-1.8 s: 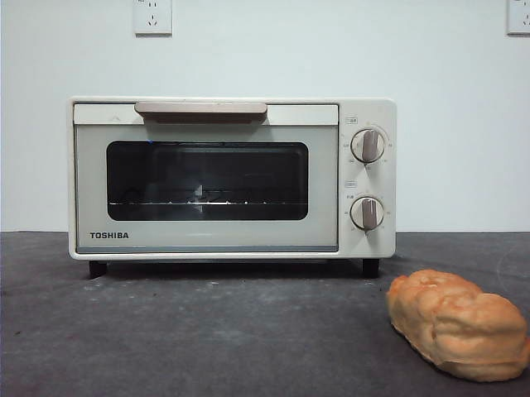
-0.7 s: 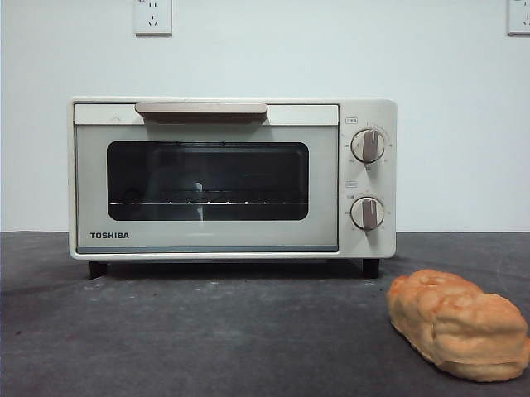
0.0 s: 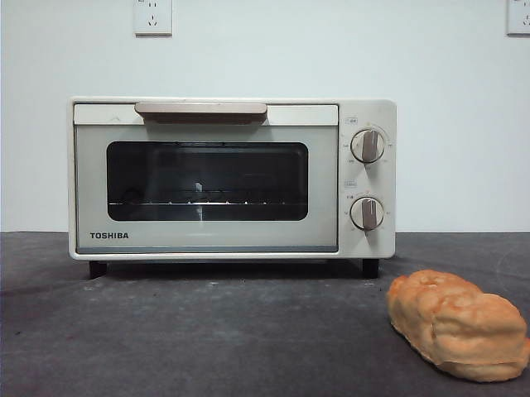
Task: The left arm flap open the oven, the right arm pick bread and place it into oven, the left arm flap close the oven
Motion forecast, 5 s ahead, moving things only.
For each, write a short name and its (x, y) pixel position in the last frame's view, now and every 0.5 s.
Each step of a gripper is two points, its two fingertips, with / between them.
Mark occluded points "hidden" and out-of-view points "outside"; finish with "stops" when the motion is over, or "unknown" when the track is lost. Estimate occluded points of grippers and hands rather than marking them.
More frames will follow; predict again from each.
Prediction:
golden bread loaf: (458, 325) (458, 325) (458, 325) (452, 290) (455, 175) (466, 143) (469, 130) (470, 129) (470, 129) (470, 129) (466, 125)
toaster oven door with glass window: (206, 178) (206, 178) (206, 178) (206, 178) (206, 178) (206, 178) (206, 178) (206, 178) (206, 178) (199, 180) (192, 250)
left gripper: outside outside outside outside (45, 31)/(51, 22) (129, 47)/(134, 40) (168, 83)/(173, 77) (184, 102)/(189, 97) (193, 105)/(198, 99) (202, 122)/(208, 116) (193, 160)/(203, 154)
right gripper: outside (412, 251)/(499, 266) (403, 301)/(482, 302) (402, 293)/(470, 287) (410, 179)/(465, 172) (423, 148)/(480, 142) (426, 135)/(485, 130) (426, 134)/(485, 129) (426, 134)/(485, 129) (426, 134)/(485, 129) (422, 130)/(481, 125)

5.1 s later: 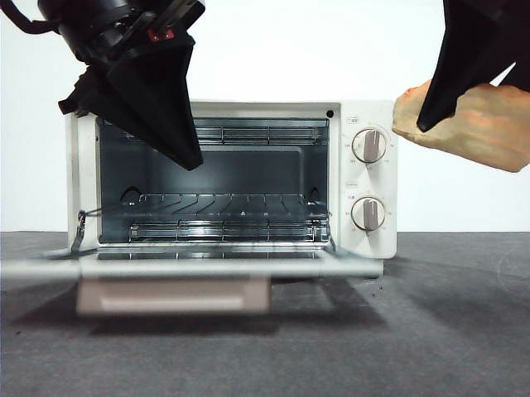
golden bread loaf: (465, 124) (376, 110) (282, 143) (242, 174) (259, 187) (260, 192) (260, 192) (260, 192) (260, 192) (260, 192) (262, 185)
toaster oven door with glass window: (190, 268) (190, 273) (190, 275) (190, 275) (190, 275) (190, 275) (190, 275) (190, 275) (190, 275) (190, 274) (192, 243)
left gripper: (190, 169)/(201, 163) (87, 91)/(96, 85) outside outside outside outside outside (18, 151)/(26, 144) outside outside (41, 278)/(48, 270)
right gripper: (421, 129)/(480, 124) (337, 114)/(397, 114) (249, 145)/(304, 145) (215, 171)/(260, 177) (232, 183)/(281, 192) (236, 156)/(296, 171) (268, 56)/(330, 79) (359, 11)/(413, 49) (396, 4)/(442, 45) (394, 2)/(439, 43) (393, 1)/(438, 42)

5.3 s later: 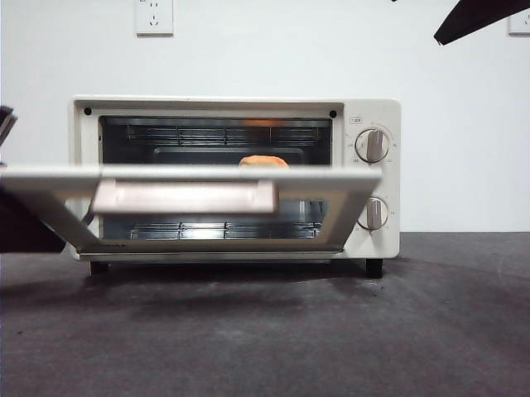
toaster oven door with glass window: (194, 208) (205, 176) stops
left gripper: (60, 251)/(66, 243) (70, 196)/(73, 189) (71, 189)/(74, 182) (62, 148)/(65, 141) (38, 78)/(44, 70) (10, 48)/(16, 40) (5, 52)/(10, 44) (5, 51)/(10, 44) (5, 51)/(10, 44) outside outside
right gripper: (393, 1)/(438, 42) (393, 1)/(438, 42) (391, 0)/(436, 40) (387, 0)/(433, 36) (376, 2)/(424, 33) (364, 4)/(417, 42) (350, 0)/(399, 30) (346, 0)/(392, 24) stops

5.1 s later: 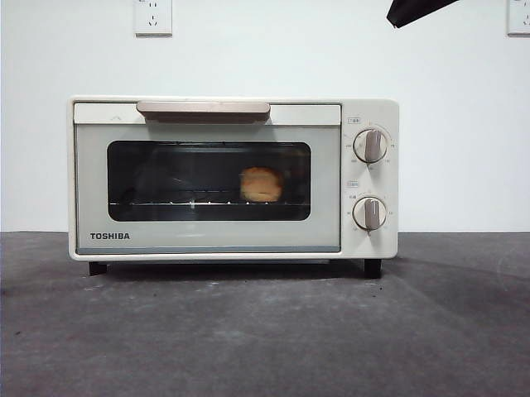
right gripper: (346, 0)/(393, 24) (346, 0)/(393, 24) (346, 0)/(393, 24) (346, 0)/(393, 24) (346, 0)/(393, 24) (363, 0)/(410, 11) outside outside outside outside outside

